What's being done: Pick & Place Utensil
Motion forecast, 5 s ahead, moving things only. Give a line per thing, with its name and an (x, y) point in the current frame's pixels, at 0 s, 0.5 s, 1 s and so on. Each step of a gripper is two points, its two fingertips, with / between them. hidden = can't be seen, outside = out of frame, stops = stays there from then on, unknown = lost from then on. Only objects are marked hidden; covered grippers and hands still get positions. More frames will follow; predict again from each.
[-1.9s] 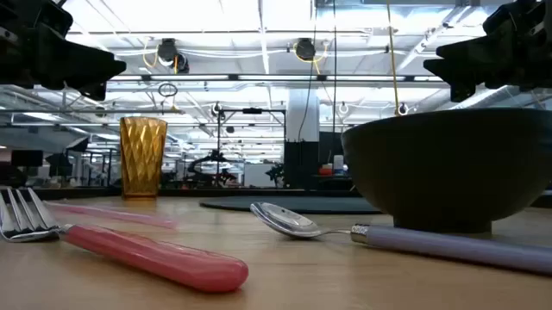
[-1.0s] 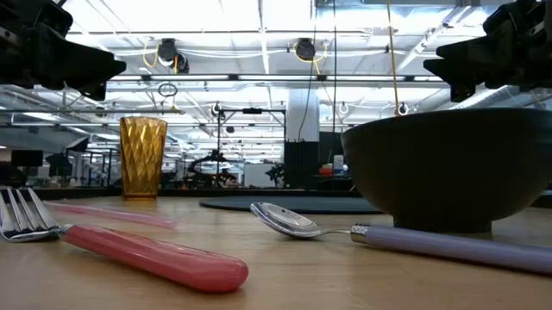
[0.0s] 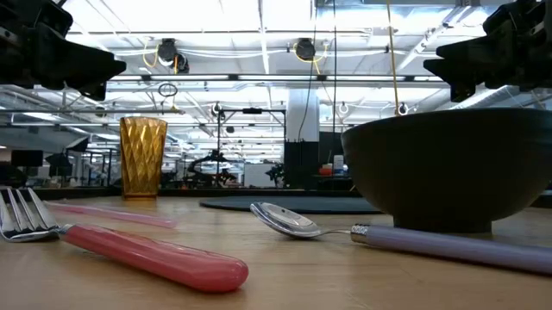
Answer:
robot's left gripper: (123, 66)/(111, 59) (123, 66)/(111, 59) (123, 66)/(111, 59) (123, 43)/(111, 32) (127, 43)/(117, 30) (122, 54)/(111, 40) (121, 16)/(109, 7) outside (180, 12)/(172, 4) (174, 17)/(165, 8) (169, 14)/(159, 3)
robot's right gripper: (438, 65)/(427, 76) (439, 42)/(428, 55) (440, 34)/(428, 50) (454, 34)/(437, 52) (465, 26)/(444, 43) (460, 32)/(440, 49) (448, 3)/(429, 16) outside/(412, 6) (398, 7)/(386, 20) (410, 63)/(401, 79) (423, 97)/(413, 110)

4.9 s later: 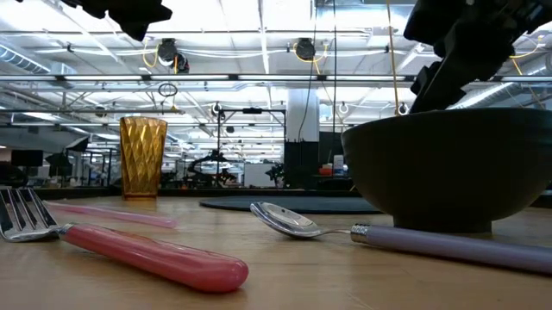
black bowl: (449, 169) (449, 169) (461, 168) (472, 167) (450, 158) (405, 143) (360, 127) (335, 133) (327, 157) (325, 171) (320, 170)
robot's right gripper: (424, 88)/(413, 103) (423, 126)/(415, 136) (427, 141)/(418, 149) (422, 143)/(419, 146) (411, 139)/(411, 139) (381, 116)/(381, 117) (368, 119)/(368, 119) (357, 123)/(357, 124) (353, 147)/(354, 147) (346, 155)/(346, 155) (341, 152)/(341, 152)

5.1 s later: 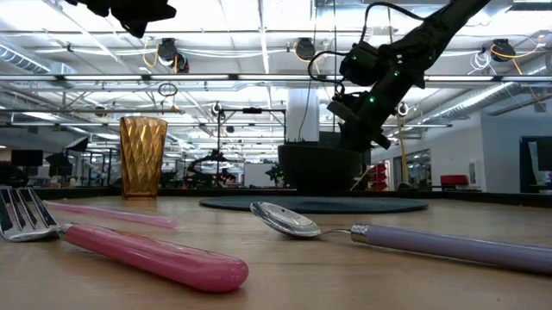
black bowl: (319, 170) (302, 174) (297, 176) (288, 165) (283, 166) (283, 177) (278, 178) stops
robot's left gripper: (175, 12)/(167, 2) (175, 11)/(167, 2) (174, 13)/(167, 4) (174, 13)/(167, 4) (175, 12)/(167, 2) (175, 12)/(167, 3) (174, 14)/(166, 4) (172, 20)/(164, 11) (168, 29)/(160, 20) (168, 29)/(160, 20) (175, 49)/(168, 43)
robot's right gripper: (340, 151)/(340, 152) (317, 154)/(317, 155) (320, 158)/(320, 159) (316, 155)/(317, 156) (307, 151)/(307, 151) (307, 159)/(308, 159) (299, 153)/(304, 156) (302, 147)/(307, 151) (327, 99)/(330, 104) (400, 65)/(397, 72) (433, 35)/(421, 45)

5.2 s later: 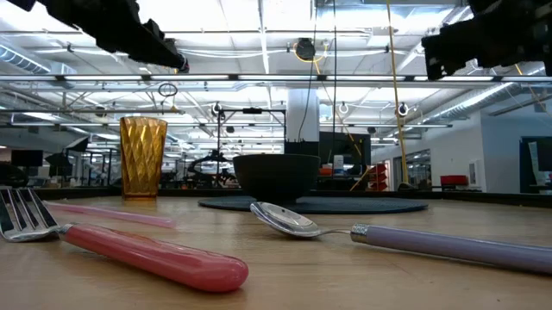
pink-handled fork: (119, 244) (119, 244) (119, 244) (119, 244) (119, 244) (123, 241) (136, 232) (141, 227) stops
robot's left gripper: (182, 63)/(175, 60) (173, 77)/(158, 70) (152, 75)/(119, 61) (150, 170)/(111, 164) (126, 214)/(75, 217) (127, 237)/(83, 244) (151, 243)/(133, 247) (99, 239)/(67, 243) (87, 240)/(61, 244) (74, 242)/(65, 243) (112, 242)/(79, 249)
robot's right gripper: (440, 22)/(425, 32) (436, 12)/(420, 20) (433, 25)/(418, 31) (434, 32)/(419, 38) (439, 48)/(423, 54) stops

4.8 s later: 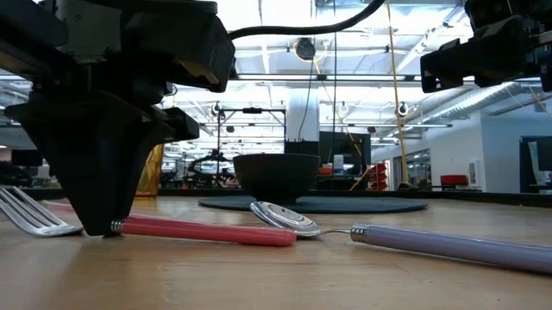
pink-handled fork: (143, 225) (144, 225) (145, 225) (147, 225) (150, 225) (157, 225) (180, 185) (208, 135) (233, 87) (255, 84) (275, 104)
robot's left gripper: (87, 241)/(75, 243) (96, 256)/(75, 263) (99, 258)/(92, 261) (98, 258)/(96, 259) (115, 241)/(113, 242) (128, 238)/(126, 238) (155, 190)/(154, 190) (182, 129)/(180, 130) (222, 90)/(222, 92) (246, 85)/(247, 87) (270, 108)/(272, 109)

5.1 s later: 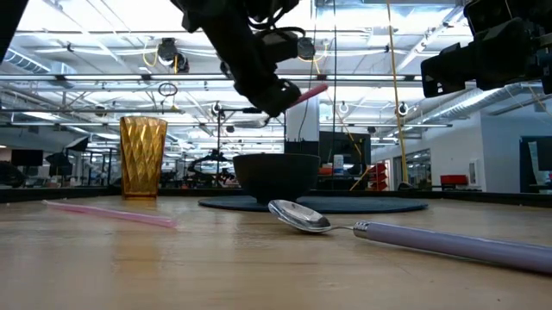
pink-handled fork: (279, 108) (279, 125) (279, 141) (281, 147) (282, 152) (284, 156) (288, 160) (292, 164) stops
robot's left gripper: (276, 111)/(277, 111) (284, 120)/(286, 120) (279, 140)/(281, 140) (279, 141)/(282, 141) (283, 155)/(286, 155) (282, 156)/(287, 156) (283, 156)/(286, 156) (286, 121)/(288, 122) (251, 55)/(252, 54) (193, 46)/(192, 46) (149, 59)/(145, 59)
robot's right gripper: (440, 48)/(424, 55) (440, 48)/(424, 56) (440, 49)/(424, 56) (440, 49)/(424, 56) (440, 49)/(424, 56) (440, 49)/(424, 56) (440, 49)/(424, 56) (440, 52)/(425, 59) (455, 55)/(436, 63) (449, 35)/(424, 44) (388, 42)/(366, 56)

